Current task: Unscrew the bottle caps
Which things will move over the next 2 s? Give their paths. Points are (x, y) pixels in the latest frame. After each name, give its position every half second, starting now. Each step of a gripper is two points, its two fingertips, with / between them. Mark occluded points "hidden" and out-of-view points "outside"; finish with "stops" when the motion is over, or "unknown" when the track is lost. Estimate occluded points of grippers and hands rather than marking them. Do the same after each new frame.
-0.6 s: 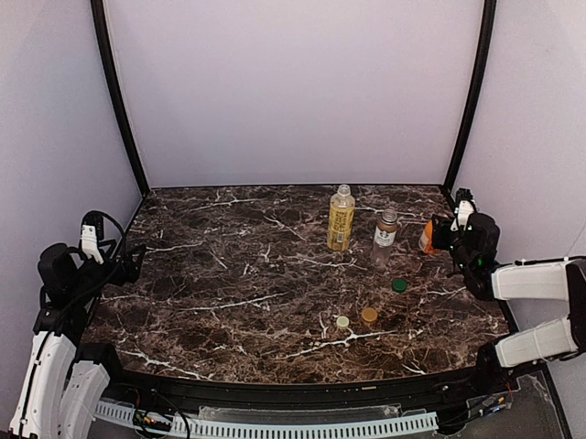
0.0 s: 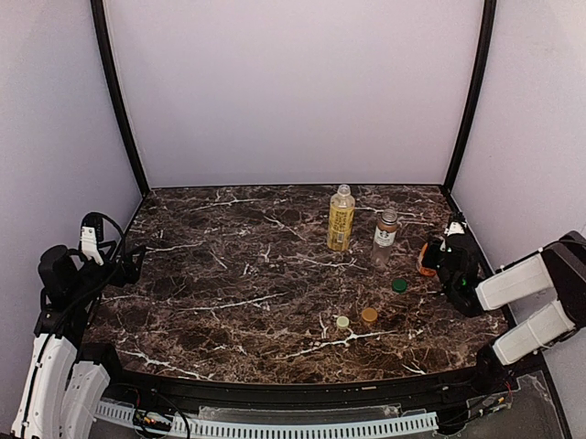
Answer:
robot's right gripper: (431, 237)/(443, 240) (421, 235)/(443, 238) (429, 209)/(462, 217) (462, 225)/(495, 233) (467, 258)/(499, 269)

